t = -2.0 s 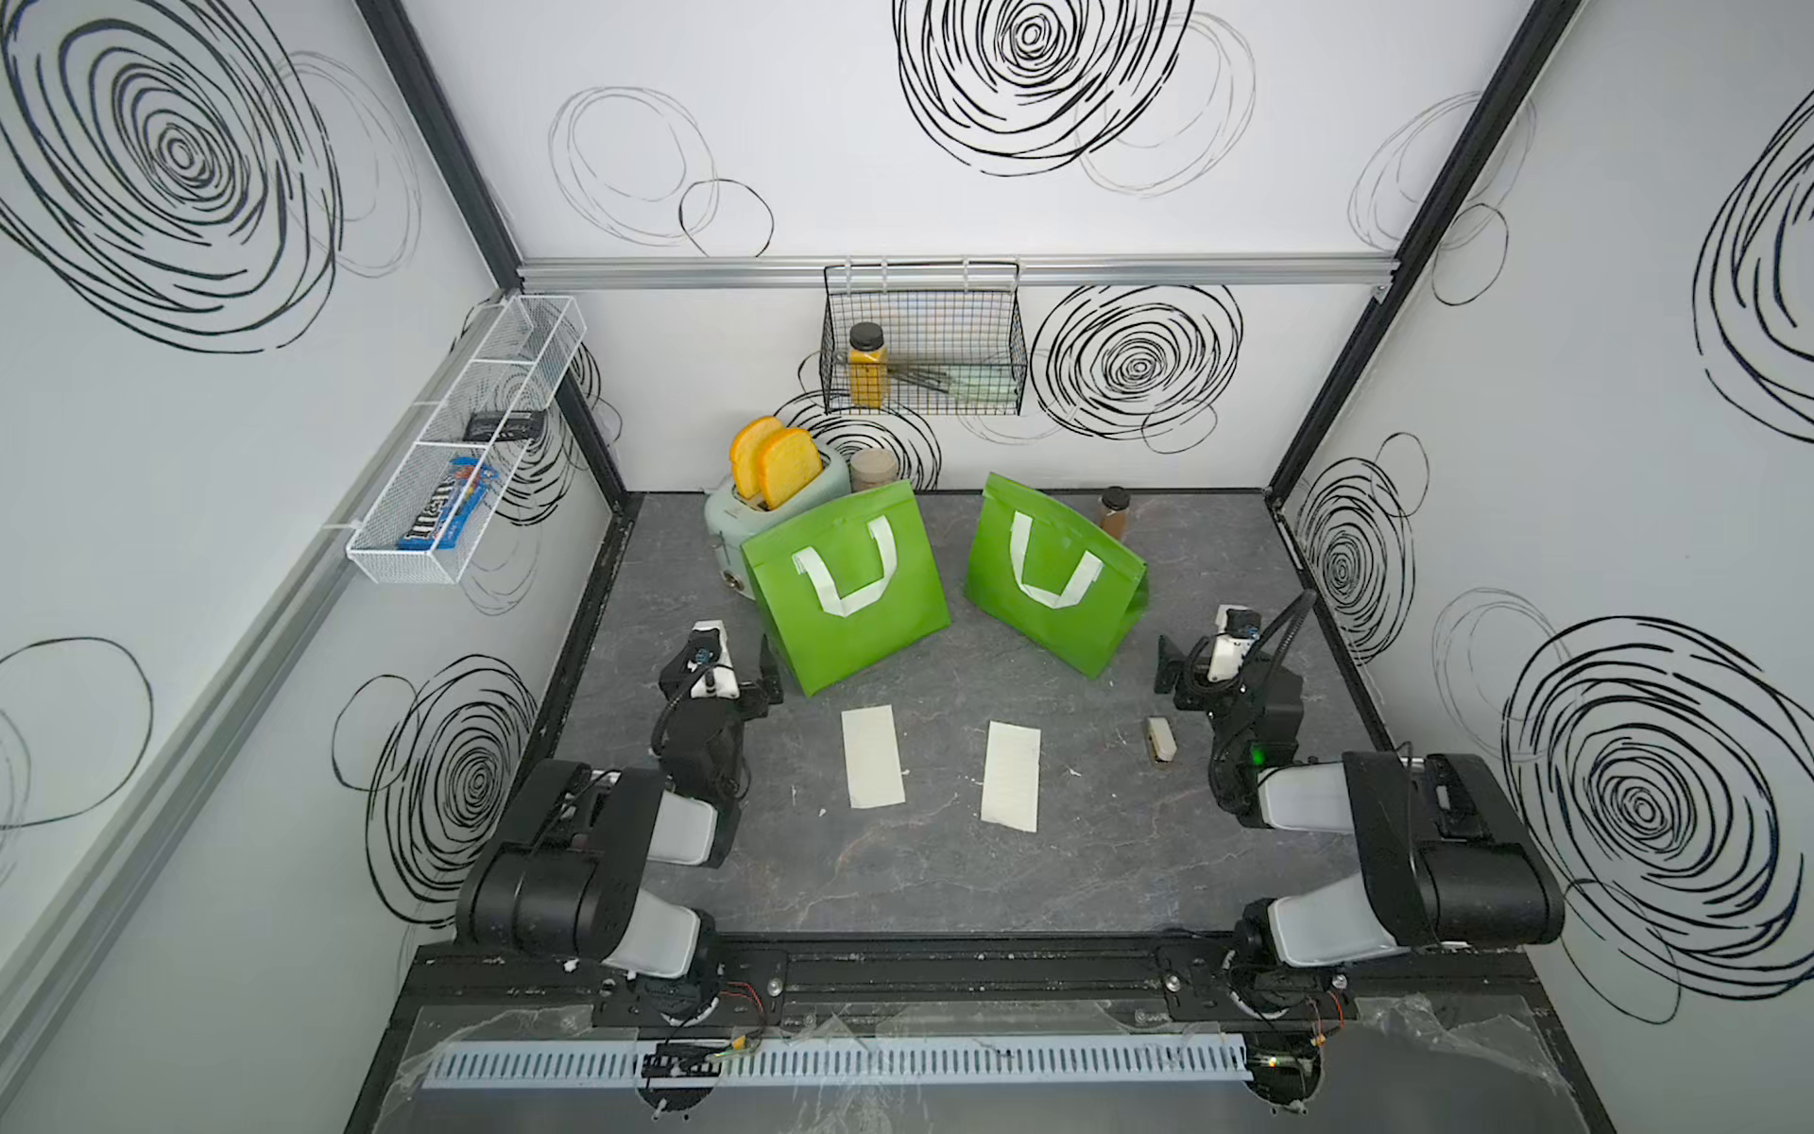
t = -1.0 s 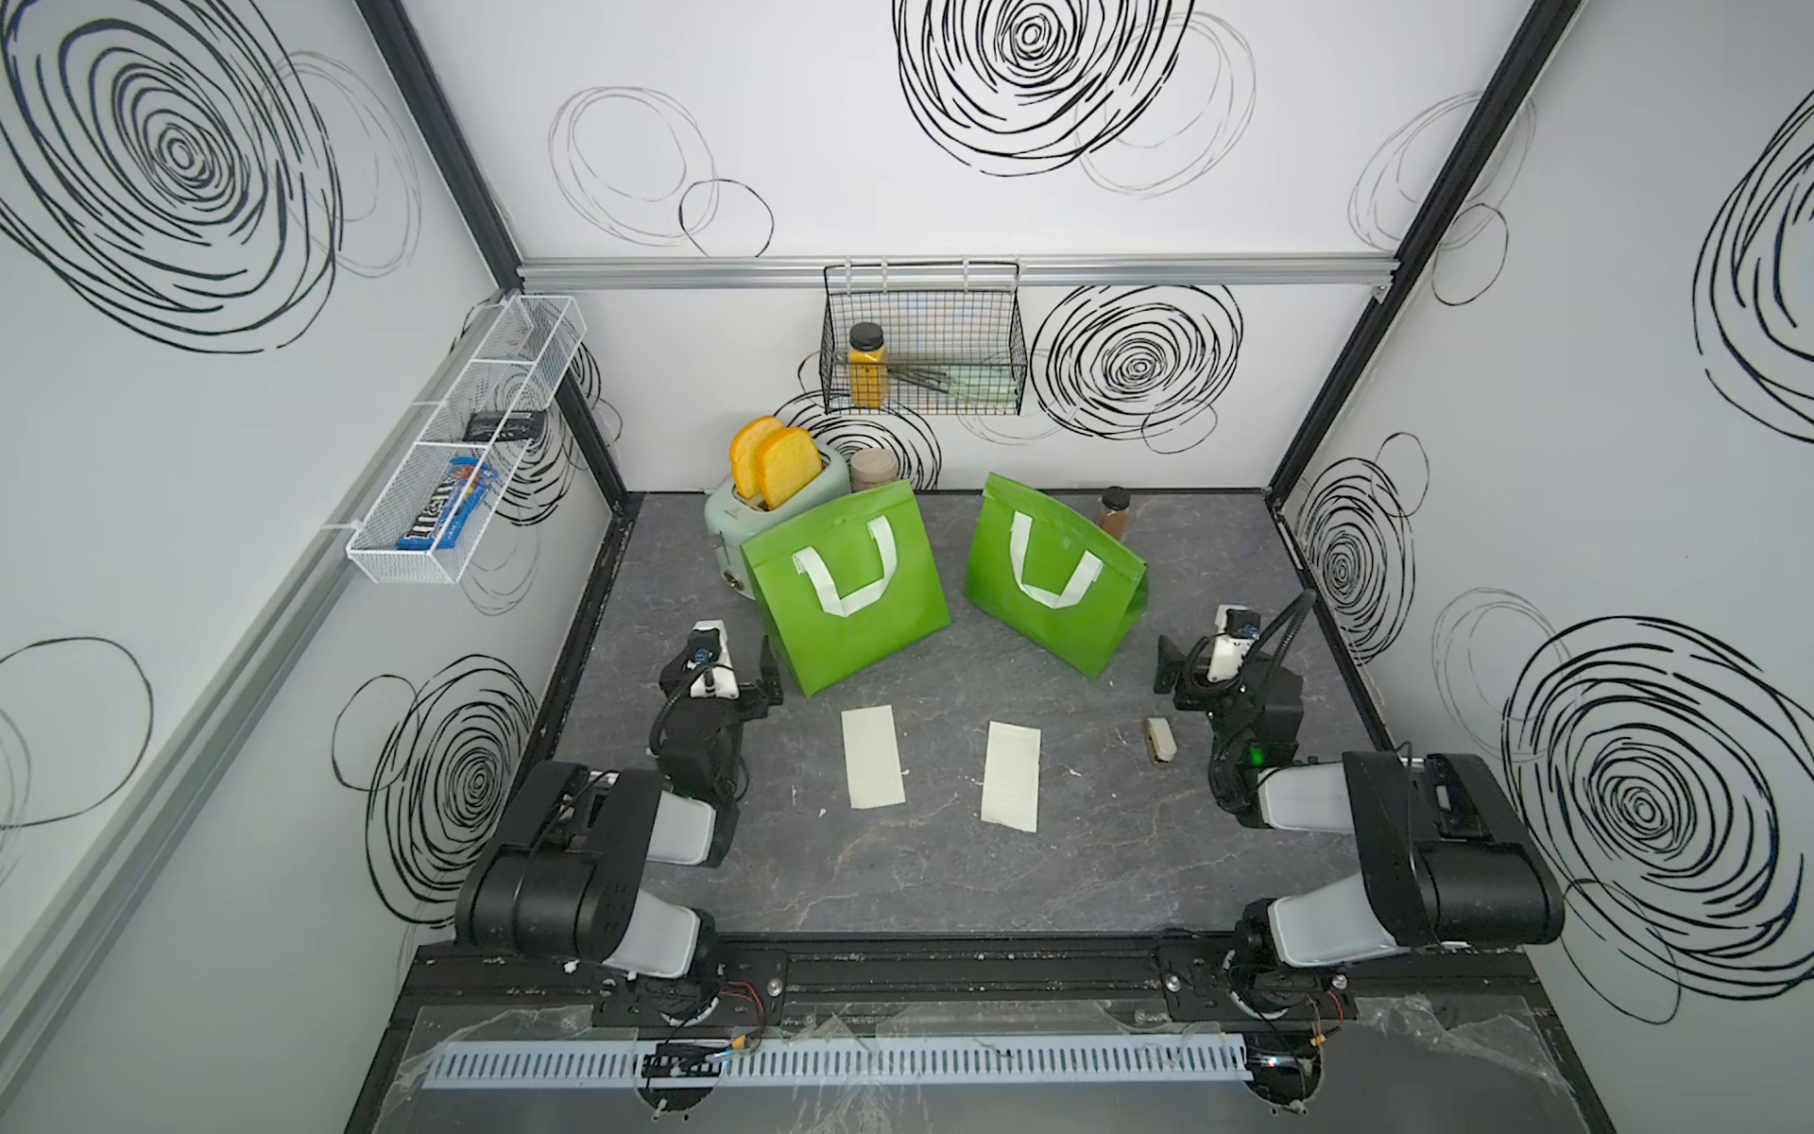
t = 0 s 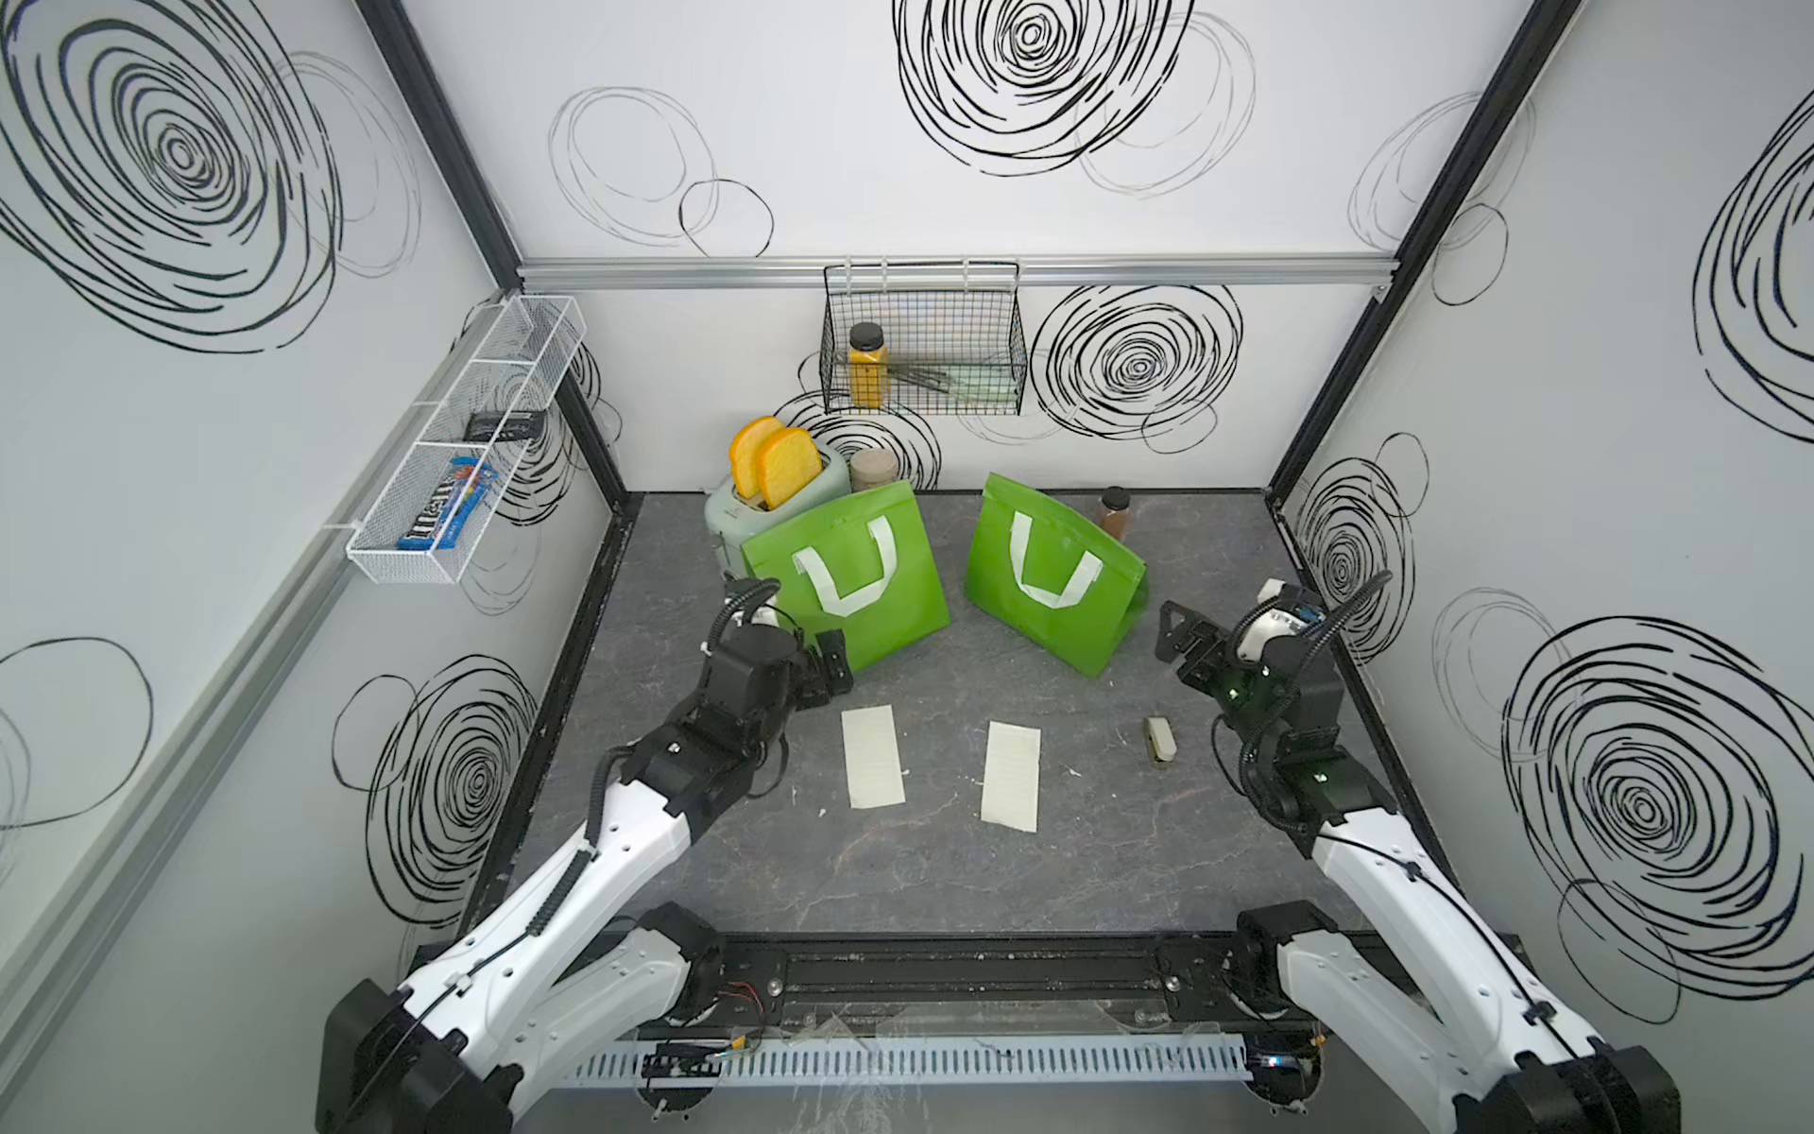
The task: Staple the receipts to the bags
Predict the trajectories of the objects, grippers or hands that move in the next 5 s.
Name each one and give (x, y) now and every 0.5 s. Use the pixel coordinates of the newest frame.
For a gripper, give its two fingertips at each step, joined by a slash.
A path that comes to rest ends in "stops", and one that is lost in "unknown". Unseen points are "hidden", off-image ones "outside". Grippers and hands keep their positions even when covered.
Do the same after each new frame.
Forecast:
white paper receipt: (1012, 777) (1012, 777) (1012, 777) (1015, 777) (1012, 777) (1017, 771) (1017, 771) (1017, 769) (1032, 780) (1032, 782) (1052, 726)
robot's left gripper: (768, 652)/(837, 635) (927, 760)/(949, 763) (986, 781)/(993, 783) (998, 801)/(1001, 802) (987, 768)/(994, 769) (999, 788)/(1004, 789) (1000, 789)/(1004, 790) (1000, 790)/(1004, 791) (998, 788)/(1002, 789) (992, 785)/(1000, 787) (958, 642)/(1003, 646)
robot's right gripper: (1166, 605)/(1222, 635) (1041, 719)/(1096, 719) (1033, 774)/(1065, 782) (1018, 774)/(1045, 787) (1018, 774)/(1045, 787) (1013, 774)/(1038, 787) (1016, 775)/(1036, 785) (1020, 765)/(1038, 771) (1015, 777)/(1031, 779) (1036, 776)/(1037, 776) (1054, 709)/(1055, 709)

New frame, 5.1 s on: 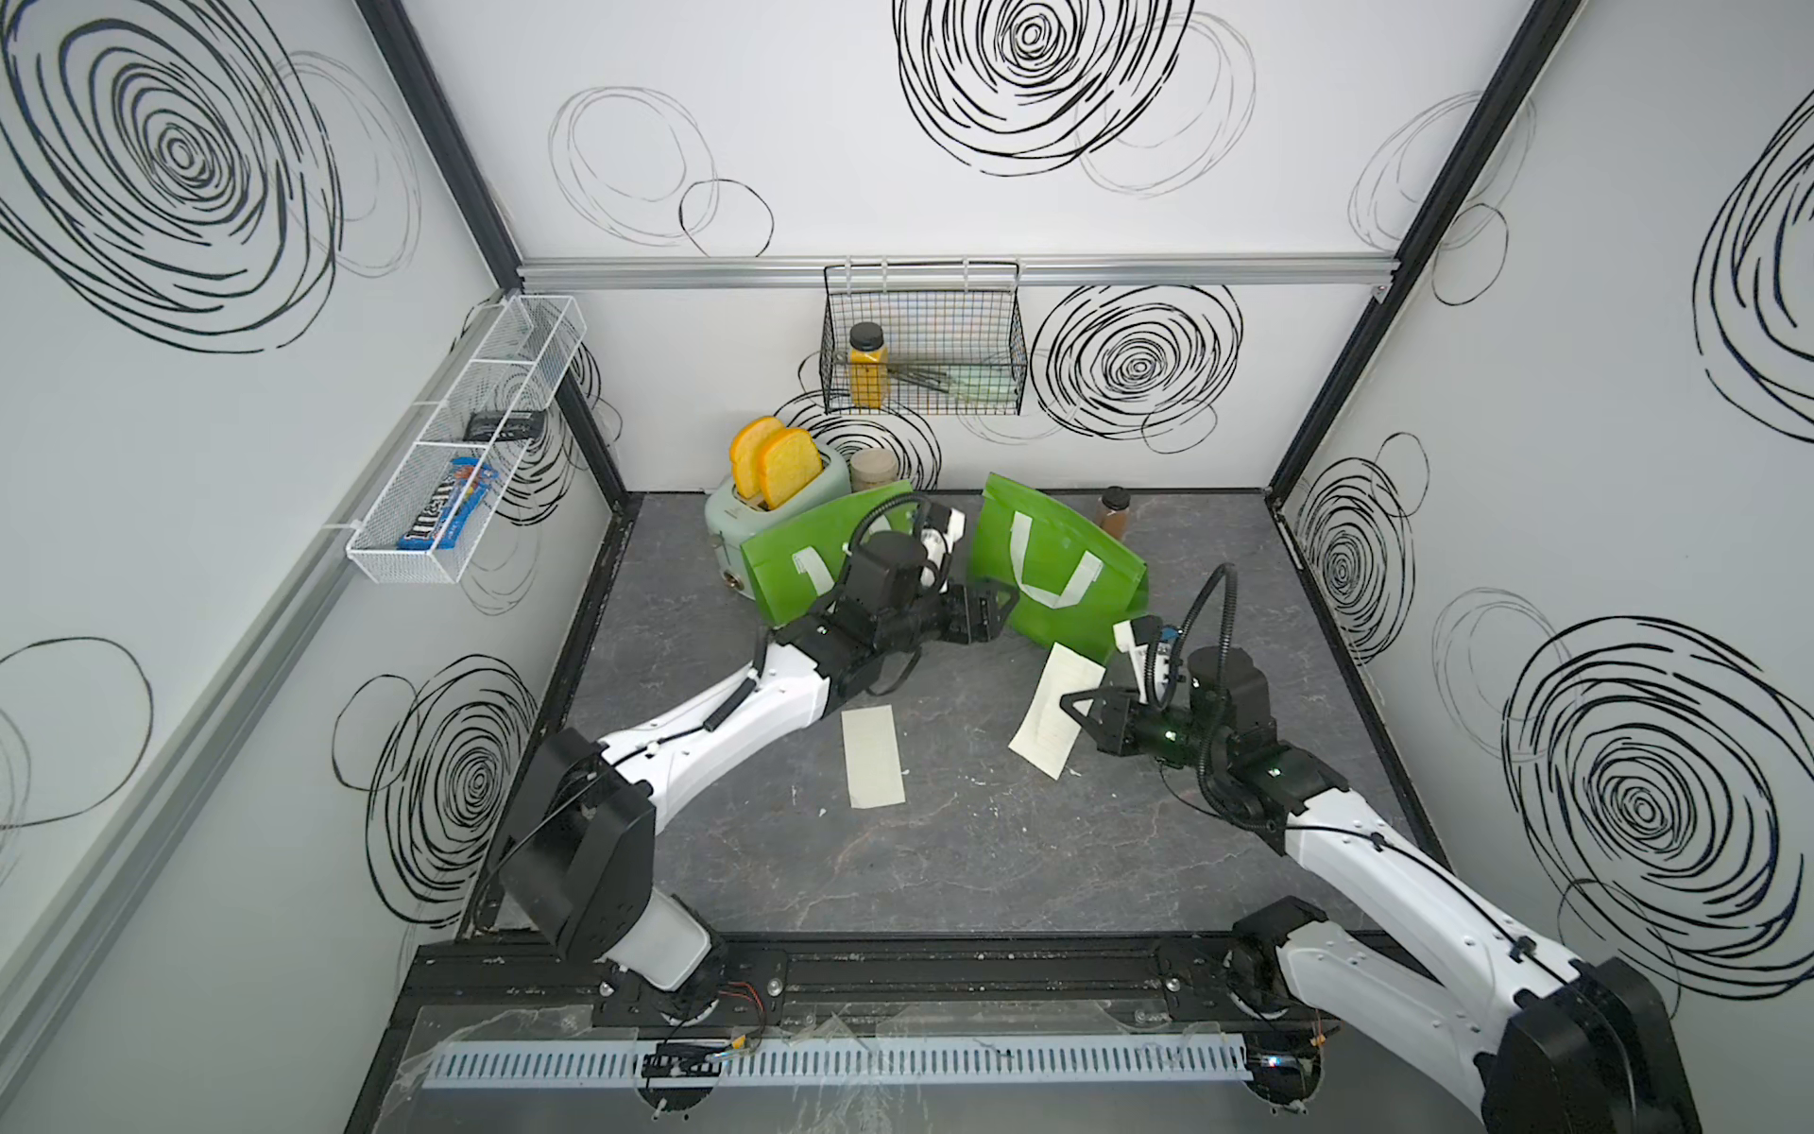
green bag with white handles: (1054, 576) (1054, 576) (1072, 607) (1084, 635) (1088, 658) (1083, 663) (1069, 661) (1082, 641) stops
white paper receipt: (1057, 712) (1074, 700) (1092, 697) (1106, 691) (1114, 680) (1111, 667) (1083, 661) (1079, 650) (1086, 640) stops
robot's left gripper: (968, 588)/(1016, 592) (980, 480)/(1038, 471) (990, 509)/(1036, 501) (1029, 577)/(1074, 577) (994, 583)/(1048, 589) (1035, 545)/(1078, 565) (1020, 592)/(1055, 613) (1015, 533)/(1050, 554) (1054, 534)/(1085, 561) (1054, 512)/(1088, 542) (1053, 541)/(1079, 568)
robot's right gripper: (1061, 703)/(1062, 703) (1080, 693)/(1080, 693) (1105, 686)/(1106, 686) (1116, 681)/(1116, 681) (1120, 671)/(1121, 671) (1119, 657)/(1120, 657) (1087, 652)/(1088, 652) (1079, 638)/(1080, 638) (1092, 630)/(1092, 630) stops

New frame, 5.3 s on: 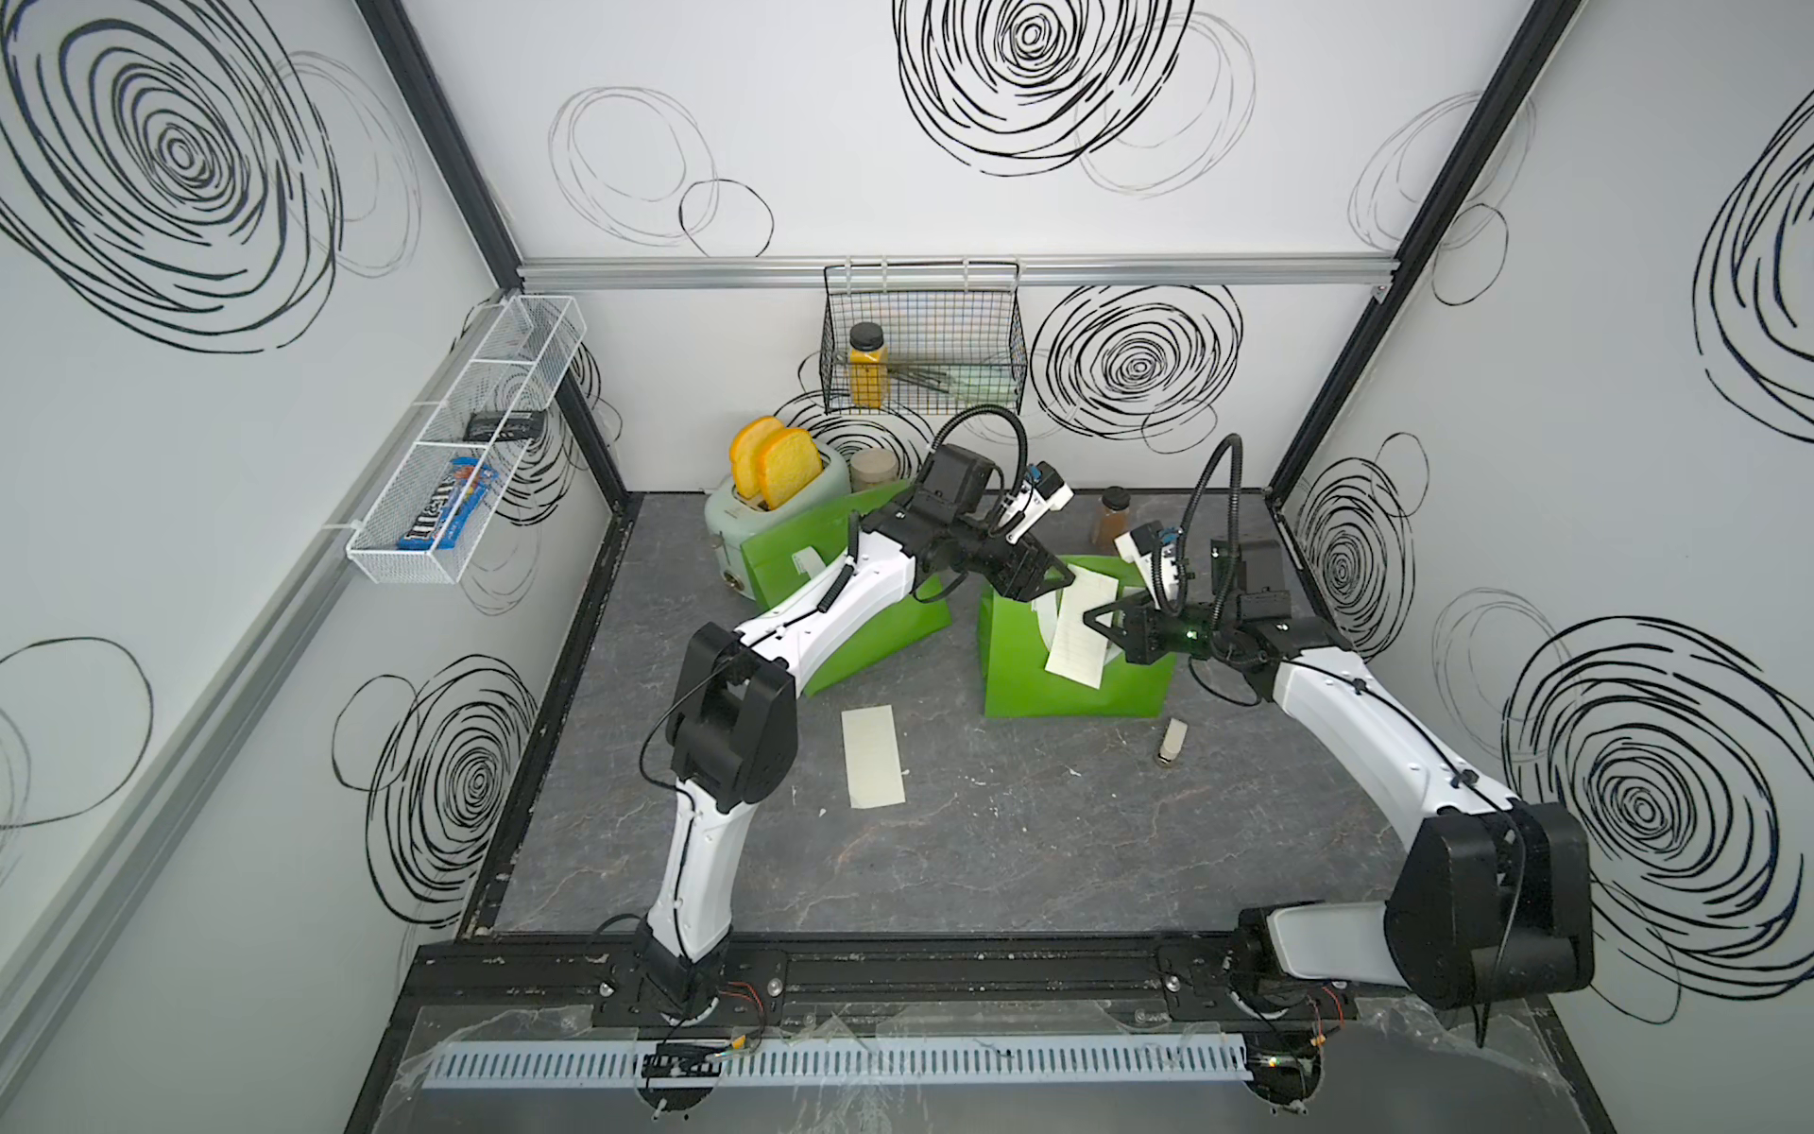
green bag with white handles: (1080, 638) (1085, 652) (1085, 652) (1088, 654) (1091, 655) (1084, 655) (1058, 680) stops
white paper receipt: (1083, 627) (1083, 629) (1083, 632) (1085, 632) (1092, 630) (1085, 634) (1058, 660) stops
small beige stapler: (1171, 740) (1171, 740) (1171, 740) (1173, 740) (1173, 740) (1173, 740) (1173, 740) (1175, 740) (1180, 742) (1182, 699) (1167, 621)
robot's left gripper: (1053, 558)/(1075, 581) (1063, 571)/(1080, 590) (1065, 573)/(1079, 588) (1069, 579)/(1080, 592) (1076, 588)/(1077, 589) (1071, 590)/(1072, 591) (1034, 618)/(1035, 620) stops
robot's right gripper: (1086, 617)/(1086, 617) (1086, 619)/(1086, 618) (1088, 622)/(1089, 622) (1087, 624)/(1088, 623) (1085, 623)/(1094, 619) (1141, 610)/(1190, 612) (1183, 715)/(1223, 739) (1165, 730)/(1201, 753) (1165, 737)/(1192, 754) (1179, 723)/(1194, 732) (1157, 610)/(1174, 612)

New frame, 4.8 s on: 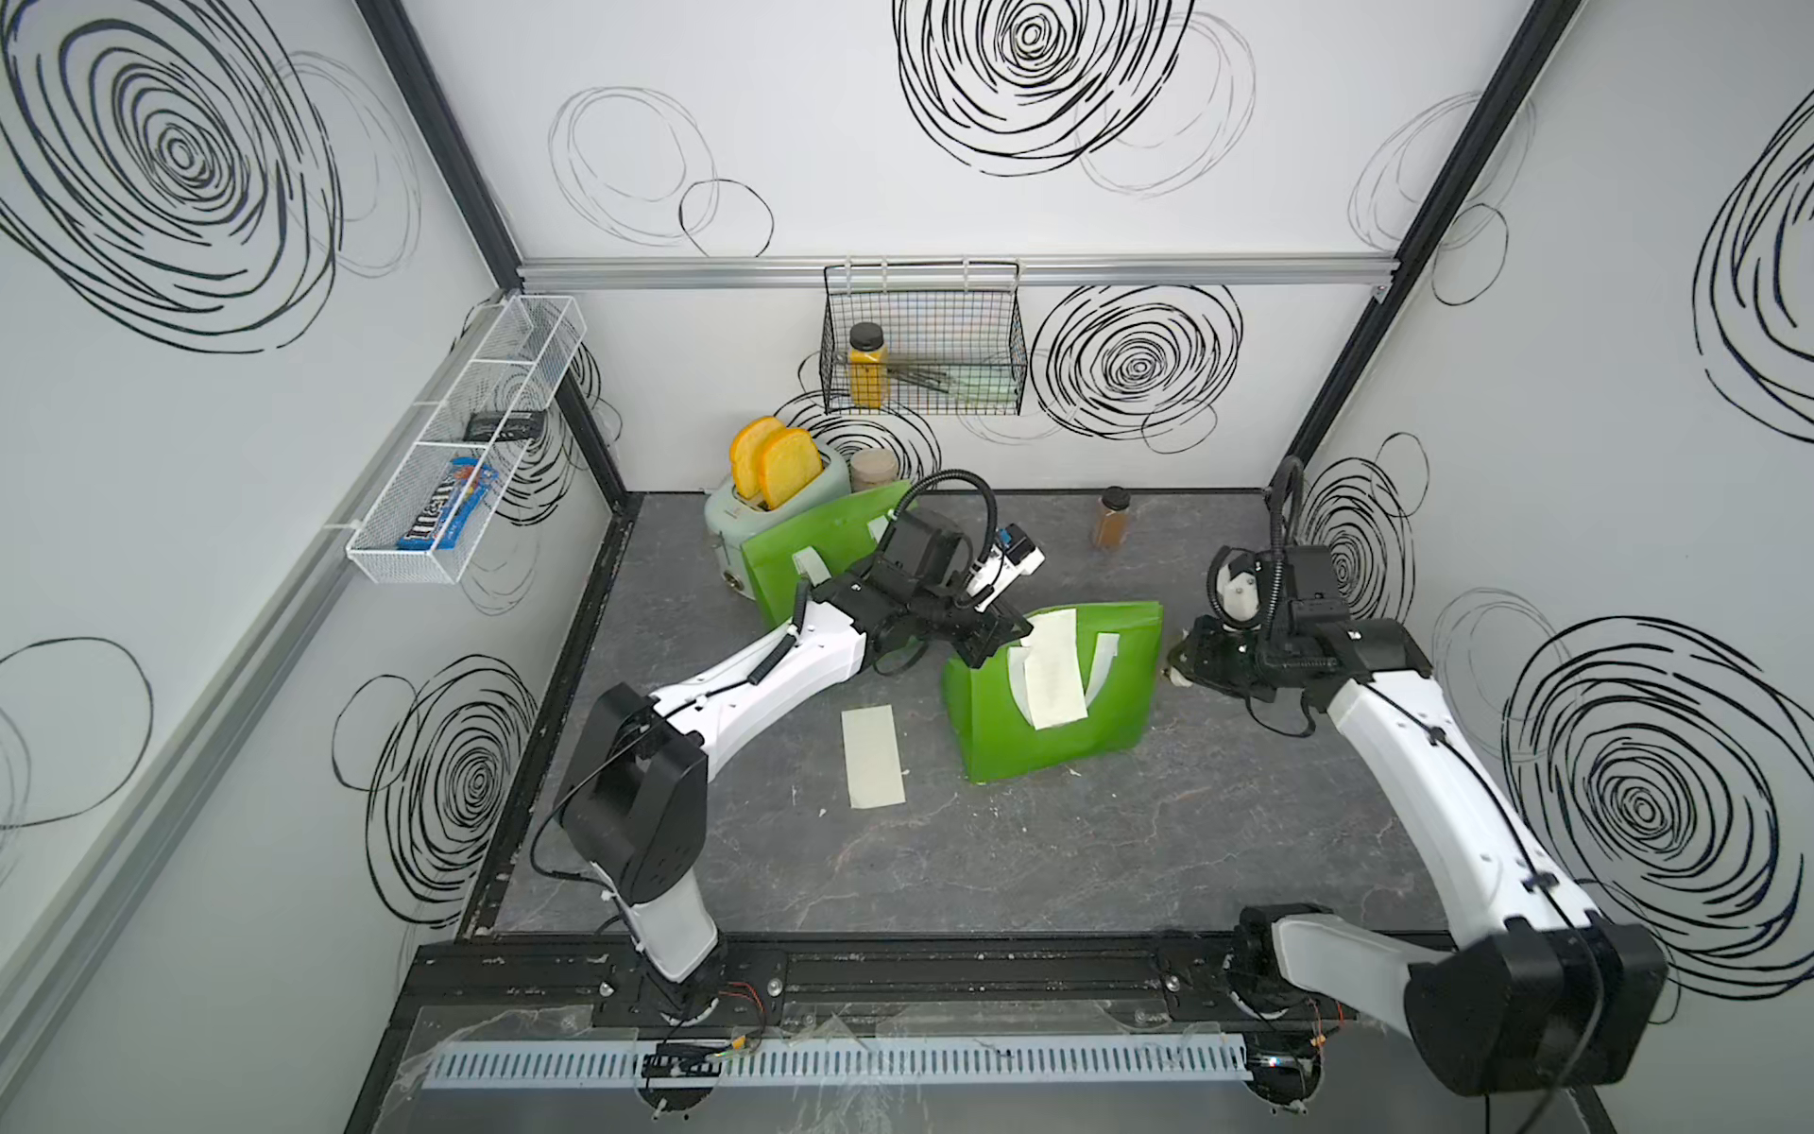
white paper receipt: (1054, 669) (1058, 671) (1060, 674) (1060, 676) (1060, 678) (1060, 678) (1052, 682) (1041, 691) stops
small beige stapler: (1182, 666) (1140, 609) (1095, 588) (1082, 588) (1071, 601) (1069, 615) (1062, 627) (1055, 639) (1048, 647) stops
robot's left gripper: (1030, 629)/(1031, 630) (1036, 632)/(1038, 634) (1037, 633)/(1039, 634) (1037, 633)/(1039, 634) (1037, 633)/(1038, 634) (1038, 635)/(1039, 636) (1031, 639)/(1031, 640) (1022, 653)/(1023, 655) stops
robot's right gripper: (1171, 657)/(1188, 664) (1082, 592)/(1100, 589) (1071, 593)/(1090, 591) (1070, 596)/(1087, 594) (1056, 608)/(1073, 605) (1056, 625)/(1073, 623) (1051, 635)/(1101, 618) (1058, 640)/(1089, 598) (1036, 680)/(1048, 628) (1033, 677)/(1040, 623) (1027, 672)/(1027, 646)

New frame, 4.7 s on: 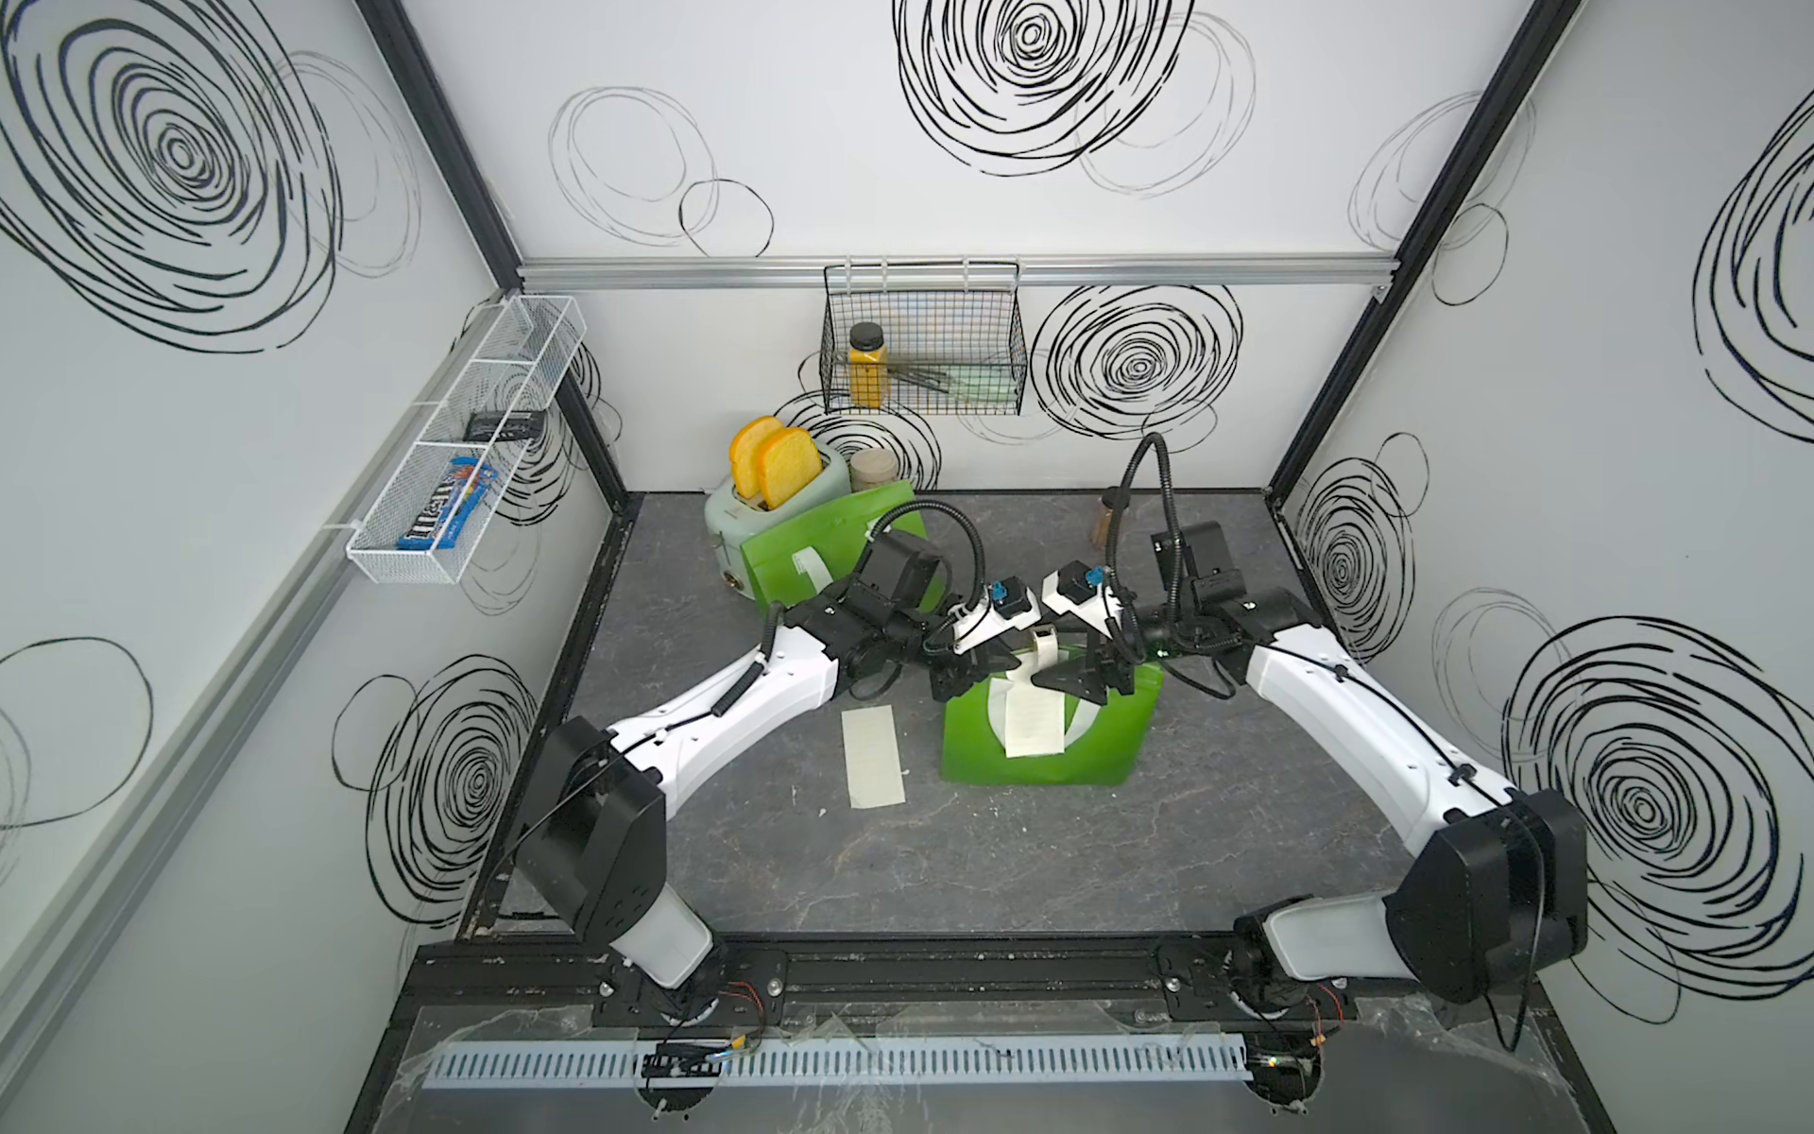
green bag with white handles: (1049, 712) (1049, 718) (1050, 715) (1052, 712) (1052, 712) (1055, 712) (1077, 669) (1100, 619) (1111, 587) stops
white paper receipt: (1035, 700) (1035, 706) (1038, 702) (1039, 699) (1039, 699) (1046, 697) (1074, 658) (1103, 601) (1117, 561) (1111, 553) (1105, 547)
small beige stapler: (1046, 652) (1046, 656) (1048, 654) (1050, 652) (1055, 649) (1083, 598) (1216, 561) (1188, 676) (1159, 740) stops
robot's left gripper: (1018, 663)/(1018, 665) (1017, 666)/(1018, 667) (1019, 659)/(1020, 661) (1024, 660)/(1024, 662) (1024, 661)/(1025, 663) (1024, 658)/(1025, 660) (1055, 622)/(1056, 623) (1098, 557)/(1103, 565) (1027, 498)/(1069, 540) (807, 467)/(873, 482) (752, 508)/(818, 507)
robot's right gripper: (1032, 681)/(1036, 629) (1028, 672)/(1028, 653) (1059, 627)/(1086, 581) (1037, 669)/(1073, 646) (1037, 664)/(1071, 654) (1042, 634)/(1059, 630) (1206, 569)/(1225, 573) (1190, 718)/(1206, 723) (1150, 744)/(1165, 749) (1150, 744)/(1182, 755) (1133, 631)/(1198, 647)

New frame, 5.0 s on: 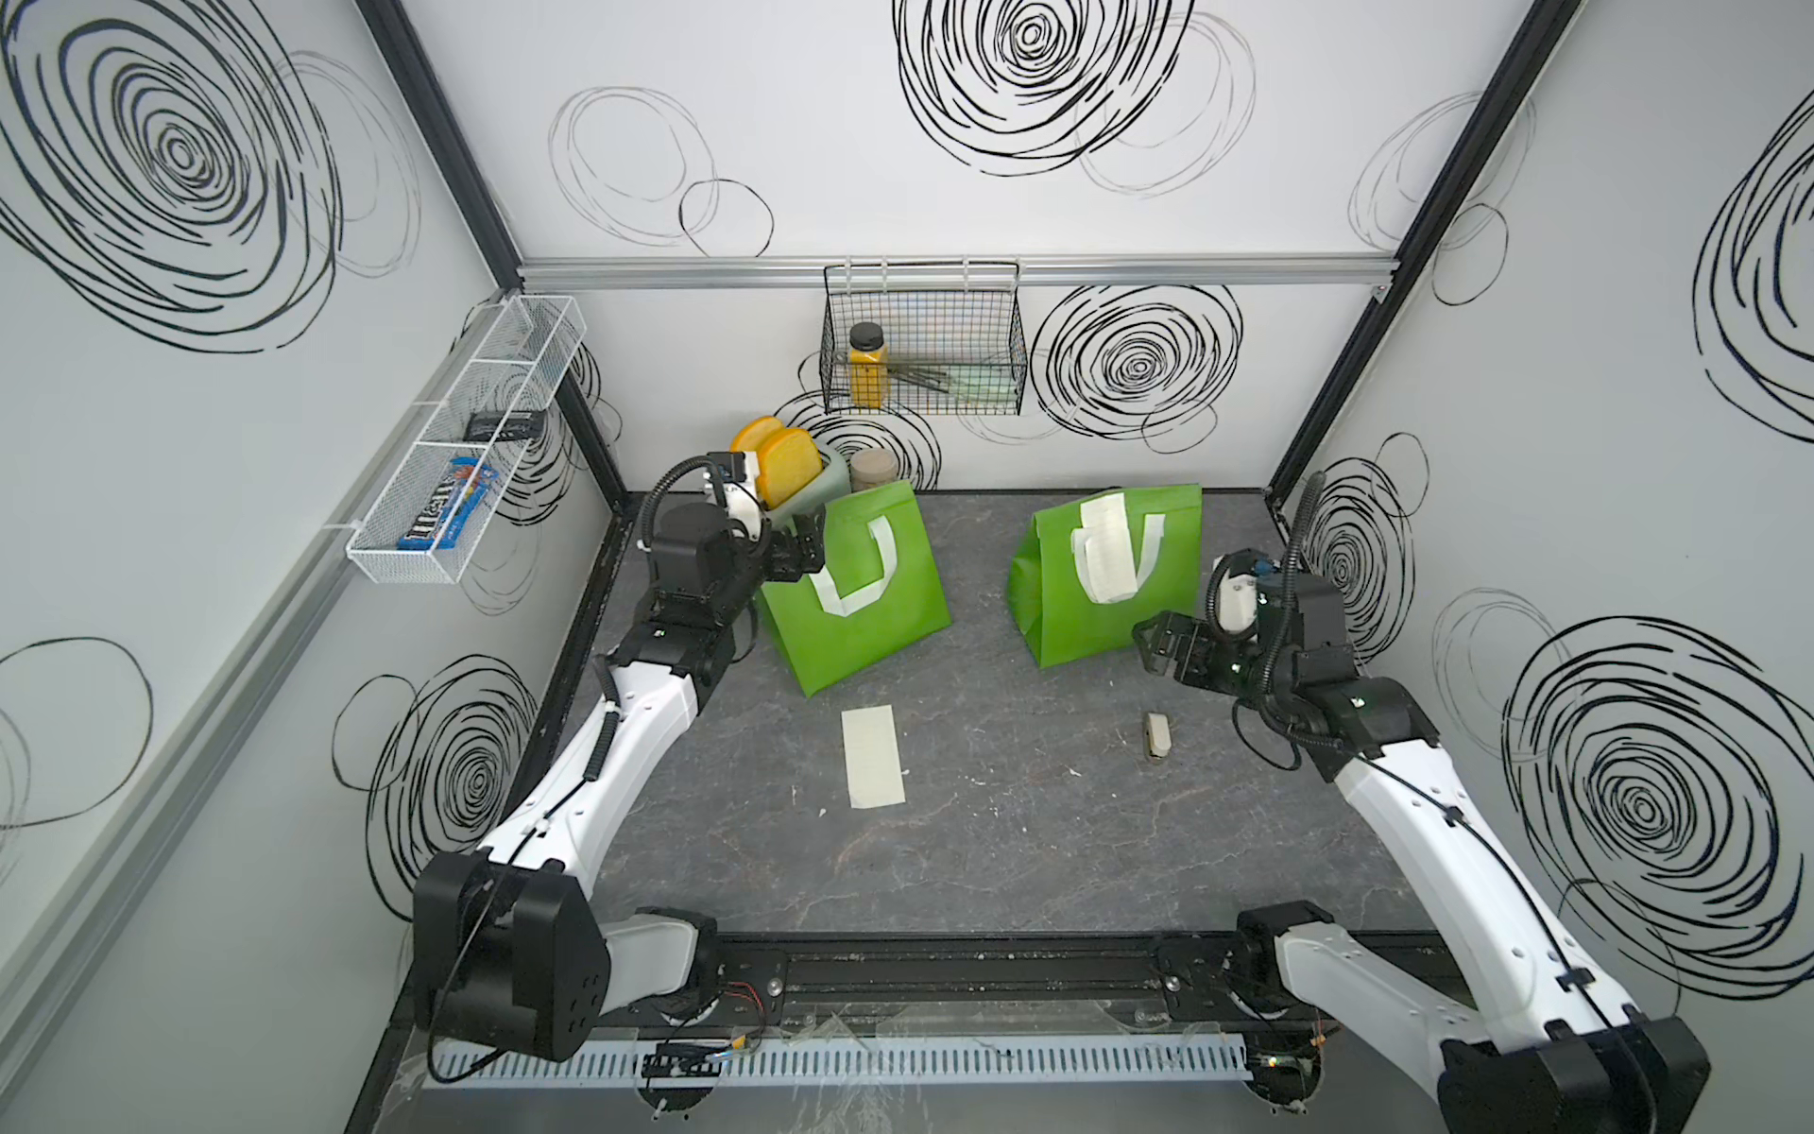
green bag with white handles: (848, 587) (848, 587) (848, 587) (838, 591) (845, 607) (831, 584) (828, 576) (848, 590) (911, 609) (930, 623) (921, 629)
robot's left gripper: (752, 508)/(818, 507) (728, 519)/(777, 513) (763, 521)/(808, 528) (732, 530)/(784, 536) (693, 522)/(752, 522) (722, 534)/(773, 538) (748, 549)/(786, 552) (800, 571)/(821, 572) (902, 606)/(902, 607) (924, 650)/(924, 650) (888, 609)/(889, 610)
robot's right gripper: (1133, 631)/(1198, 647) (1078, 620)/(1141, 620) (1072, 614)/(1133, 609) (1068, 616)/(1129, 610) (1065, 618)/(1125, 611) (1060, 621)/(1119, 614) (1041, 627)/(1098, 616) (1022, 634)/(1079, 618) (1012, 652)/(1069, 634) (1010, 658)/(1067, 639) (1000, 663)/(1056, 644)

